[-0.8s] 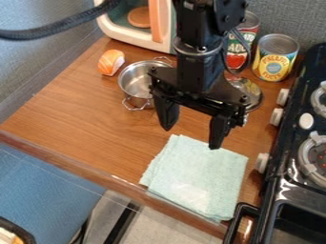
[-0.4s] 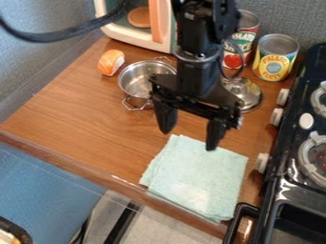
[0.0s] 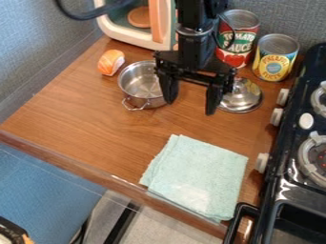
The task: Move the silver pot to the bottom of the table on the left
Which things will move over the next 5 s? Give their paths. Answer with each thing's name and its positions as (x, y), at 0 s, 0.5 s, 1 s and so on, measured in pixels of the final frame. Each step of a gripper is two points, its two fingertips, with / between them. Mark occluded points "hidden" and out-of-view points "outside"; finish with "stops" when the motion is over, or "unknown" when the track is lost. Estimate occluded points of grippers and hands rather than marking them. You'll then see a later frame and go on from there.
silver pot: (148, 85) (148, 85) (148, 85) (148, 85) (148, 85) (117, 92) (86, 99) (54, 106) (41, 106) (44, 99) (56, 95)
black robot gripper: (170, 104)/(209, 115) (173, 79)/(207, 90) (163, 79)/(196, 89) (159, 92)/(187, 99) (168, 95)/(177, 100) (138, 98)/(147, 102) (108, 101)/(116, 104) (77, 104)/(85, 107) (66, 104)/(74, 106) (70, 96)/(77, 99) (81, 94)/(89, 96)

